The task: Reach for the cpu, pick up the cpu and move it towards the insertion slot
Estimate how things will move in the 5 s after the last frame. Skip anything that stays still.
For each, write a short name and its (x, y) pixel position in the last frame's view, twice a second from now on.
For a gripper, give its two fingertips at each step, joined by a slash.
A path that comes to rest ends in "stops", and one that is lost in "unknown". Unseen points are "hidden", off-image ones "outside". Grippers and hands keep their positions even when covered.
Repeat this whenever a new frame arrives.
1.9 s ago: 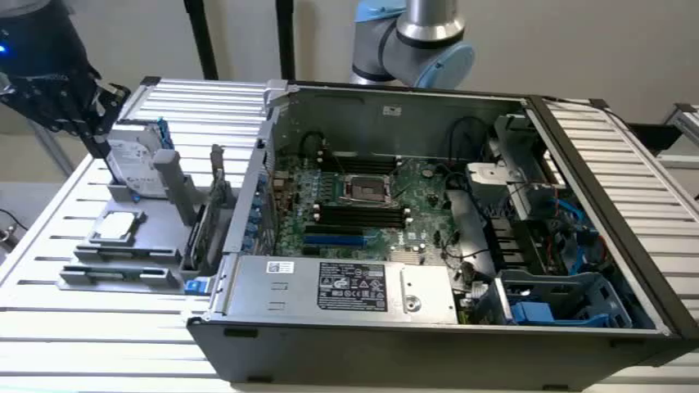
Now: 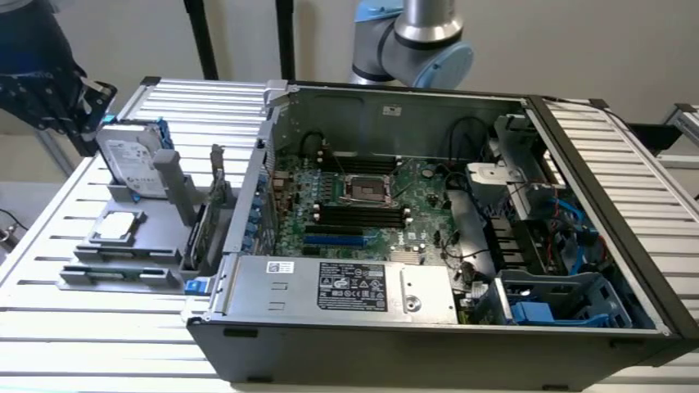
gripper: (91, 153)/(90, 153) (83, 150)/(82, 150) (80, 148)/(79, 148) (76, 147)/(75, 147) (73, 148)/(73, 148) (79, 148)/(66, 147) (85, 148)/(58, 147) (93, 148)/(49, 147) (96, 153)/(48, 151) (100, 158)/(52, 156) (103, 163)/(56, 161)

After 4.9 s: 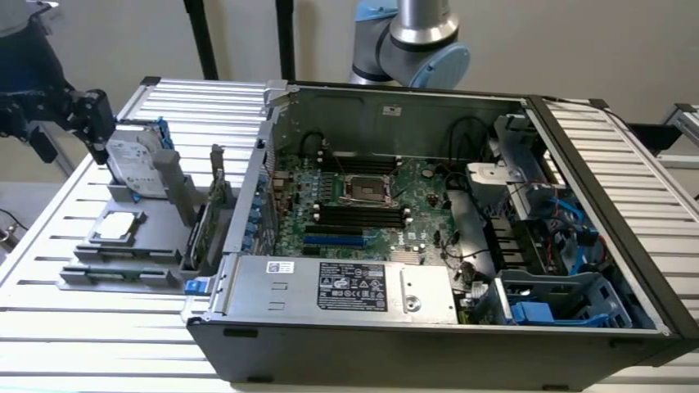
gripper: (102, 162)/(55, 160) (105, 167)/(59, 165) (108, 172)/(62, 170) (110, 177)/(65, 176) (112, 183)/(68, 182) (115, 188)/(71, 187) (119, 194)/(75, 193) (120, 200)/(78, 198) (122, 205)/(80, 204) (124, 210)/(83, 208) (126, 214)/(85, 212)

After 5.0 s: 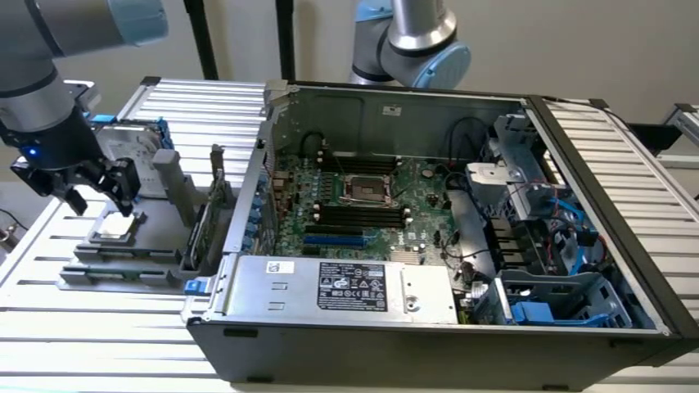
gripper: (126, 214)/(85, 212) (128, 217)/(88, 215) (130, 219)/(90, 217) (131, 221)/(92, 219) (133, 223)/(94, 220) stops

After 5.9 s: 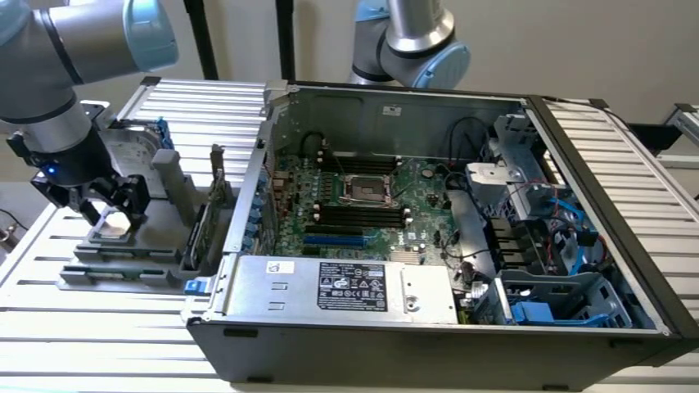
square silver CPU: (116, 226) (116, 226) (116, 226) (116, 226) (116, 226) (116, 226) (116, 226) (115, 225) (113, 221) (107, 213) (102, 204)
gripper: (136, 225)/(98, 223) (136, 225)/(98, 222) (136, 225)/(98, 222) (136, 225)/(99, 222) (134, 225)/(102, 223) (132, 225)/(104, 224) (132, 225)/(104, 224) (132, 224)/(103, 223) (130, 221)/(101, 219) (125, 214)/(96, 212) (121, 204)/(90, 202)

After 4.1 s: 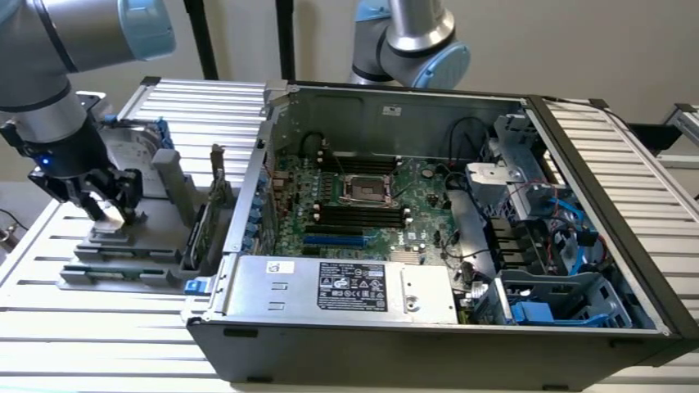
square silver CPU: (112, 221) (106, 211) (100, 202) (96, 191) (98, 180) (105, 168) (116, 156) (130, 147) (146, 142) (162, 136) (178, 131)
gripper: (129, 220)/(101, 218) (124, 212)/(95, 210) (120, 202)/(89, 200) (116, 191)/(85, 189) (117, 180)/(84, 178) (125, 169)/(92, 166) (136, 156)/(101, 154) (148, 144)/(112, 142) (163, 138)/(126, 135) (180, 133)/(142, 130) (197, 129)/(159, 126)

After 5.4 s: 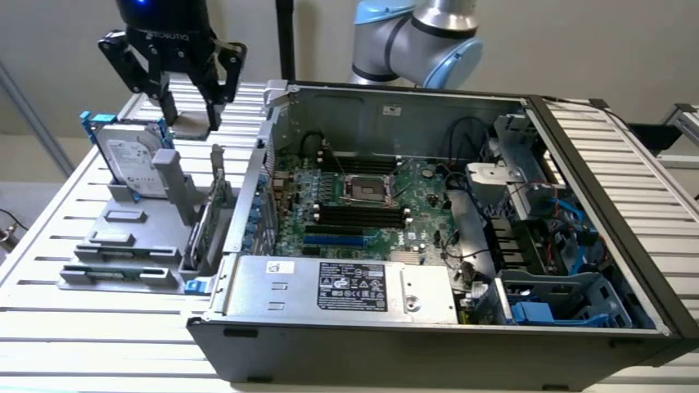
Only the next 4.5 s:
square silver CPU: (191, 127) (210, 126) (230, 126) (249, 126) (269, 126) (289, 126) (308, 126) (328, 126) (344, 124) (359, 121)
gripper: (211, 127)/(173, 124) (230, 126)/(192, 122) (249, 126)/(211, 122) (268, 126)/(230, 123) (287, 127)/(249, 123) (307, 127)/(269, 123) (325, 127)/(288, 124) (344, 127)/(307, 124) (363, 126)/(326, 123) (376, 124)/(340, 120)

